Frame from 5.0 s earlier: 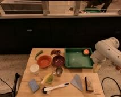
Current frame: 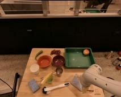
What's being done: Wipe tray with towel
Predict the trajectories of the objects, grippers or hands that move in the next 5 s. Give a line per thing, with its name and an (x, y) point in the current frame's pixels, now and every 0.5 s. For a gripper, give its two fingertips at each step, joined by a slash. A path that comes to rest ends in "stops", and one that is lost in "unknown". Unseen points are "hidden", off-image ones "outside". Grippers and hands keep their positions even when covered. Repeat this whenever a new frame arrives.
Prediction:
robot's right gripper: (84, 91)/(77, 76) (84, 92)/(78, 77) (85, 93)/(78, 78) (82, 91)/(77, 77) (81, 89)/(76, 75) (80, 88)/(76, 74) (79, 87)/(76, 74) (78, 87)/(76, 77) (78, 83)/(77, 81) (79, 82)/(79, 81) (81, 83)/(81, 82)

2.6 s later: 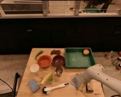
gray folded towel: (77, 82) (77, 82) (77, 82) (76, 82) (78, 83) (79, 83) (79, 81) (78, 79) (78, 76) (78, 74) (77, 72)
robot's right gripper: (80, 88)/(76, 74) (79, 87)/(76, 74) (78, 86)/(76, 77) (78, 82)/(78, 81) (79, 83)/(79, 82) (81, 82)/(81, 81) (82, 80)/(82, 80) (82, 78)/(82, 77) (82, 74)/(81, 73) (82, 70)/(81, 69) (81, 67)/(81, 66)

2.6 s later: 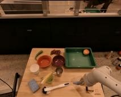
gray folded towel: (79, 83) (79, 81) (78, 78) (78, 76) (78, 74) (77, 71) (77, 69) (77, 67) (76, 64) (76, 62) (76, 61)
robot's right gripper: (81, 82)/(81, 81) (82, 80)/(82, 79) (82, 78)/(82, 77) (82, 74)/(82, 73) (82, 69)/(81, 68) (81, 67)/(81, 66) (80, 64)/(80, 63) (79, 62)/(79, 61) (79, 61)/(79, 60) (77, 61)/(77, 60) (78, 61)/(78, 60)

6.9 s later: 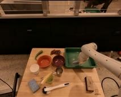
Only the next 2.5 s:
gray folded towel: (77, 62) (76, 62) (77, 62) (78, 61) (79, 60) (76, 59)
robot's right gripper: (79, 62)/(79, 61) (79, 61)/(79, 61) (79, 61)/(79, 61) (81, 61)/(81, 60) (82, 58)/(82, 57) (79, 58)/(78, 58)

